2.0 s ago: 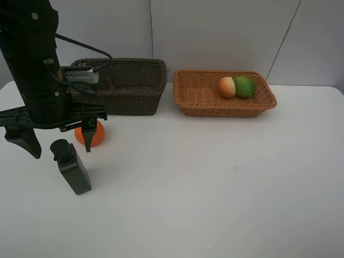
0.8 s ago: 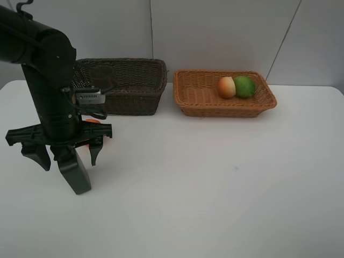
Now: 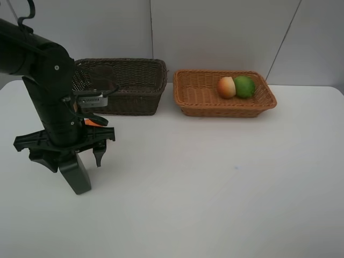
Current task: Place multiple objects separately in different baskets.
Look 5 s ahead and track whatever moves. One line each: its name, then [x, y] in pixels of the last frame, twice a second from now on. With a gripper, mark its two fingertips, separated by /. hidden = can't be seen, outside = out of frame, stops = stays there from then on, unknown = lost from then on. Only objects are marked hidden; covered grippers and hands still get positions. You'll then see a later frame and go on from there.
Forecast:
dark green bottle: [71, 168] [72, 168] [74, 168] [73, 169] [73, 165] [73, 165] [82, 135] [92, 97] [91, 56] [100, 48] [116, 56]
black gripper: [55, 172]/[99, 166] [58, 171]/[97, 166] [63, 169]/[88, 167] [62, 170]/[85, 168] [61, 163]/[85, 164] [61, 163]/[85, 164] [68, 130]/[92, 133] [78, 90]/[101, 94] [75, 50]/[99, 54] [89, 46]/[108, 48] [107, 54]/[124, 56]

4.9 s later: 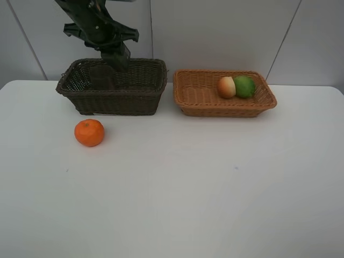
dark green bottle: [114, 55] [124, 60] [123, 72] [121, 81] stops
black gripper: [104, 53]/[122, 54] [115, 59]/[132, 60] [112, 60]/[134, 63] [110, 61]/[135, 66] [108, 61]/[135, 66] [107, 60]/[135, 67] [101, 53]/[130, 61] [87, 54]/[119, 62] [73, 60]/[106, 72] [66, 83]/[98, 97] [60, 105]/[91, 116]

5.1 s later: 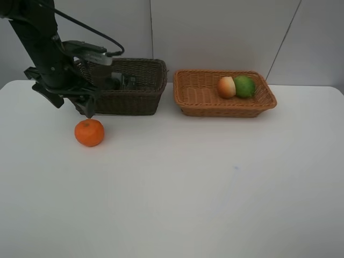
black gripper: [59, 108]/[89, 118] [67, 115]/[98, 123] [71, 120]/[101, 128] [72, 122]/[101, 130] [73, 125]/[101, 133] [73, 130]/[101, 137] [73, 128]/[102, 135] [74, 133]/[102, 141] [76, 135]/[103, 143] stops

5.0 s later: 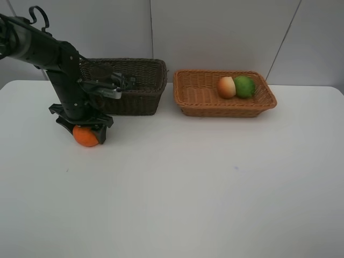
orange: [87, 133] [85, 130] [98, 127] [140, 110] [176, 77] [192, 70] [205, 66] [207, 73] [209, 82] [210, 90] [210, 91]
black gripper: [75, 135]/[102, 144] [73, 133]/[101, 141] [86, 129]/[114, 138] [128, 110]/[156, 122] [164, 76]/[192, 87] [182, 72]/[207, 80] [198, 67]/[219, 73] [200, 70]/[221, 75] [202, 73]/[222, 78] [204, 77]/[223, 82] [200, 80]/[220, 86]

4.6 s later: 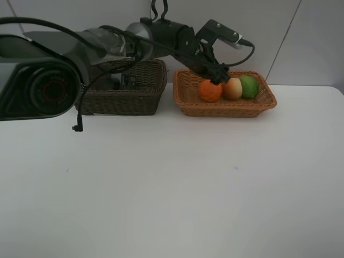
black gripper: [204, 77]/[224, 82] [200, 80]/[220, 86] [196, 82]/[215, 90] [181, 71]/[205, 83] [160, 58]/[190, 75] [125, 57]/[158, 74] [49, 72]/[88, 89] outside outside outside outside

